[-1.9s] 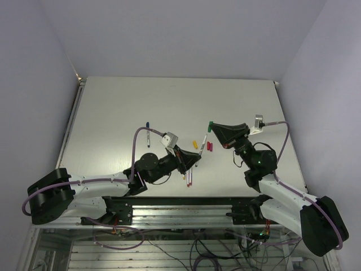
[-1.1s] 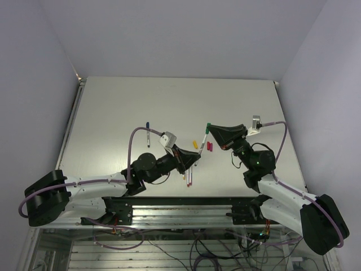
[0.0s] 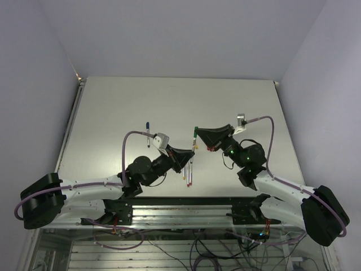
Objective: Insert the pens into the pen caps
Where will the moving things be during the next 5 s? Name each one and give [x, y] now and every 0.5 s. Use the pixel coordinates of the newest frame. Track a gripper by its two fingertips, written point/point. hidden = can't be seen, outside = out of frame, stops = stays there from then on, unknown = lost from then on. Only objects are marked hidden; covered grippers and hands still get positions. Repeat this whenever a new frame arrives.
green pen cap: [196, 132] [189, 130] [182, 127] [176, 126] hidden hidden hidden hidden hidden [156, 122] [156, 122]
white pen with green end: [193, 148] [188, 145] [183, 142] [178, 141] hidden hidden hidden hidden hidden [156, 133] [156, 133]
robot's left gripper: [193, 151]/[193, 151] [190, 151]/[190, 151] [185, 149]/[185, 149] [179, 142]/[179, 142] [172, 143]/[172, 143] [159, 128]/[159, 128] [157, 133]/[158, 133] [153, 135]/[159, 135] [157, 124]/[164, 123] [173, 150]/[180, 151] [180, 160]/[187, 162]
robot's right gripper: [196, 130]/[196, 129] [191, 133]/[191, 133] [185, 133]/[185, 133] [176, 139]/[182, 135] [188, 129]/[195, 125] [197, 138]/[205, 136] [197, 141]/[205, 139] [197, 142]/[205, 140] [199, 139]/[210, 137] [214, 129]/[226, 131] [216, 134]/[227, 136]

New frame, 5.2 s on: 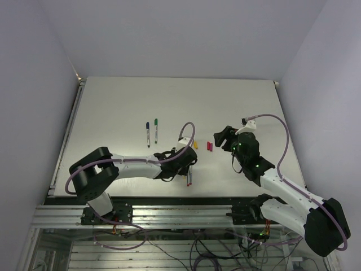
yellow pen cap: [195, 145] [195, 145] [195, 145] [195, 145] [195, 145] [195, 145] hidden hidden hidden [197, 127] [198, 123]
white pen with yellow end: [184, 167] [184, 167] hidden hidden hidden [172, 157] [172, 157] [172, 157] [175, 157] [183, 154] [192, 149]
robot's left gripper: [179, 166]/[186, 168] [177, 166]/[184, 168] [175, 166]/[178, 167] [174, 169]/[174, 169] [171, 166]/[171, 166] [170, 165]/[170, 165] [170, 163]/[170, 163] [171, 163]/[171, 163] [172, 163]/[172, 163] [184, 155]/[184, 155] [193, 152]/[193, 152]
robot's right gripper: [215, 134]/[226, 136] [214, 135]/[225, 137] [213, 135]/[224, 138] [210, 131]/[220, 132] [203, 141]/[209, 141] [191, 141]/[196, 140] [192, 144]/[197, 142] [192, 144]/[193, 143] [195, 142]/[196, 141] [198, 124]/[199, 124] [199, 122]/[200, 121]

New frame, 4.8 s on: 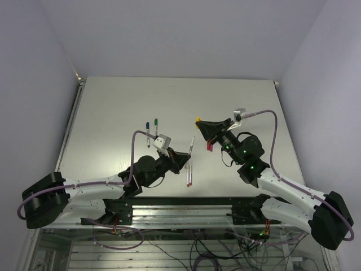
yellow pen cap: [197, 123] [199, 124] [200, 123] [199, 124] [197, 125] [194, 129] [188, 133] [187, 133] [184, 134] [181, 136] hidden
white pen with yellow end: [190, 152] [194, 147] [195, 146] [195, 146] [194, 146] [192, 147] [190, 148] [186, 148] [183, 149] [179, 151] hidden
robot's left gripper: [190, 155]/[190, 155] [195, 150]/[195, 150] [195, 150]/[195, 150] [195, 150]/[195, 150] [195, 149]/[195, 149] [192, 149]/[192, 149] [191, 149]/[191, 149] [187, 147]/[187, 147] [185, 142]/[185, 142] [176, 144]/[176, 144] [168, 134]/[170, 134]
robot's right gripper: [198, 122]/[199, 121] [200, 123]/[200, 122] [200, 122]/[201, 121] [199, 123]/[200, 122] [199, 124]/[199, 123] [194, 128]/[195, 127] [188, 133]/[188, 132] [186, 133]/[187, 132] [185, 133]/[190, 130] [201, 123]/[212, 119] [210, 127]/[225, 128]

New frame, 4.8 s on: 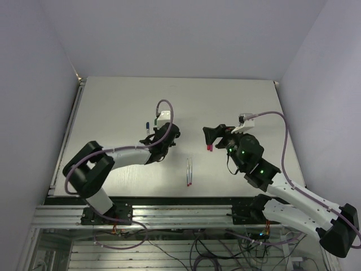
robot's left gripper: [169, 136]/[169, 136] [165, 132]/[167, 132] [161, 132]/[166, 132] [161, 126]/[167, 126] [175, 153]/[182, 154] [182, 165]/[188, 167] [183, 170]/[190, 172] [179, 171]/[185, 173] [179, 172]/[179, 172] stops
robot's right gripper: [205, 127]/[219, 127] [213, 128]/[228, 130] [214, 129]/[229, 130] [215, 130]/[230, 132] [217, 138]/[230, 141] [218, 141]/[231, 145] [218, 141]/[231, 144] [217, 140]/[230, 144] [211, 136]/[224, 138] [206, 137]/[212, 138] [202, 139]/[209, 139]

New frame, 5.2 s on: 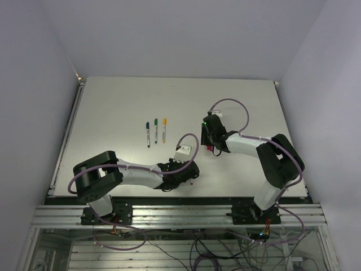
red pen cap: [208, 146] [208, 146] [208, 147] hidden hidden hidden hidden [201, 140] [200, 132] [198, 124] [197, 124]
robot's left gripper: [180, 172]/[180, 172] [180, 172]/[180, 172] [181, 172]/[181, 172] [181, 172]/[181, 172] [181, 172]/[181, 172] [181, 172]/[181, 172] [181, 172]/[181, 172] [179, 165]/[179, 165] [185, 157]/[185, 157] [190, 150]/[190, 150] [192, 150]/[192, 150]
robot's right gripper: [203, 140]/[209, 140] [202, 142]/[208, 142] [200, 143]/[207, 143] [201, 146]/[208, 146] [201, 147]/[207, 147] [201, 145]/[203, 145] [202, 146]/[204, 146] [201, 135]/[202, 135] [205, 123]/[206, 123] [200, 120]/[200, 119] [199, 120]/[200, 119]

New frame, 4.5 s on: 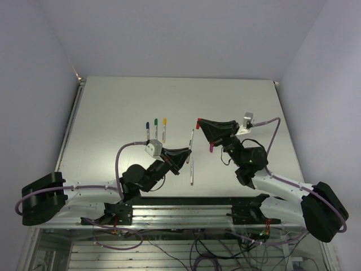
red pen cap: [198, 124] [197, 124] [196, 124] [195, 125] [193, 127] [188, 131] [184, 132] [181, 130] [178, 122] hidden hidden
white pen with red end: [190, 146] [191, 147] [192, 147] [191, 147] [190, 146] [187, 146] [184, 147] [181, 144] [179, 137] hidden [177, 131]
robot's left gripper: [191, 150]/[191, 150] [192, 151]/[192, 151] [192, 151]/[192, 151] [192, 151]/[192, 151] [191, 149]/[191, 149] [188, 147]/[188, 147] [185, 147]/[185, 147] [181, 145]/[181, 145] [180, 135]/[180, 135] [173, 128]/[173, 128] [174, 129]/[176, 129]
robot's right gripper: [200, 120]/[200, 119] [199, 120]/[199, 119] [198, 120]/[198, 120] [196, 121]/[197, 121] [194, 123]/[195, 123] [188, 128]/[188, 127] [183, 130]/[184, 129] [181, 130]/[182, 130] [175, 131]/[180, 127] [203, 123]/[210, 122] [215, 134]/[223, 134]

